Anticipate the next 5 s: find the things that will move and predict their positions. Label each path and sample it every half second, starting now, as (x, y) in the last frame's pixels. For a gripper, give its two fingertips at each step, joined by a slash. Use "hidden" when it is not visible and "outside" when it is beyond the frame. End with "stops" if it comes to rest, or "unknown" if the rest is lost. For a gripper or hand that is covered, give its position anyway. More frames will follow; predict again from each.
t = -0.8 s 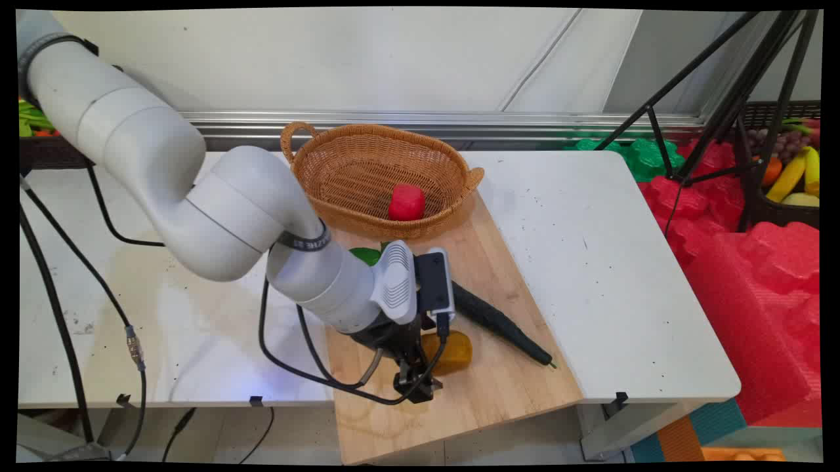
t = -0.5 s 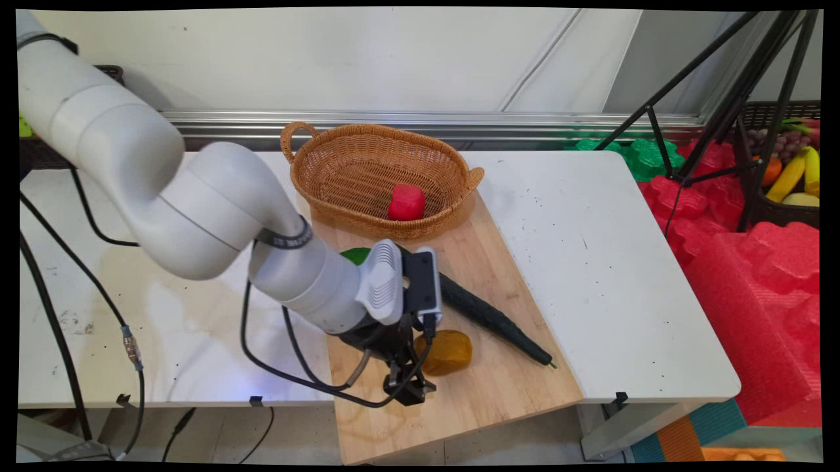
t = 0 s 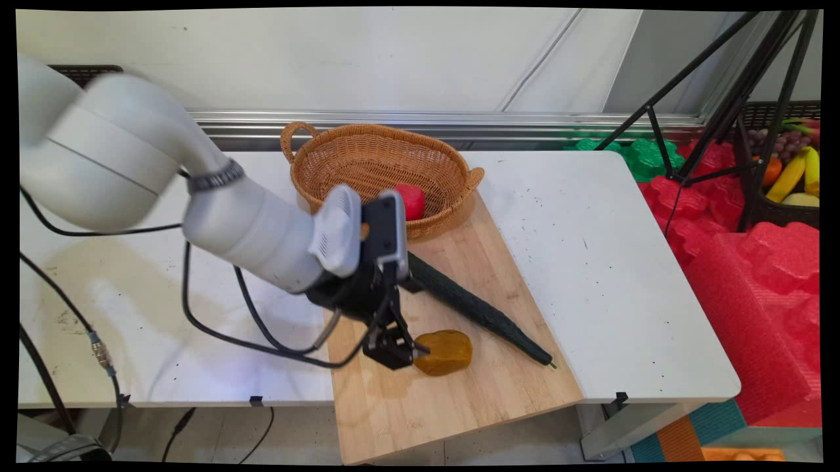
long dark green cucumber: (467, 303) (467, 303) (467, 303) (467, 303) (467, 303) (467, 302) (470, 295) (473, 254) (436, 185) (384, 141) (366, 133)
robot gripper: (408, 363)/(428, 351) (416, 345)/(434, 332) (424, 327)/(440, 312) (432, 310)/(446, 293) (438, 316)/(452, 286) (440, 311)/(454, 282) (443, 297)/(457, 278) (442, 261)/(455, 239) (406, 196)/(418, 170) (362, 155)/(370, 129) (349, 149)/(354, 127)

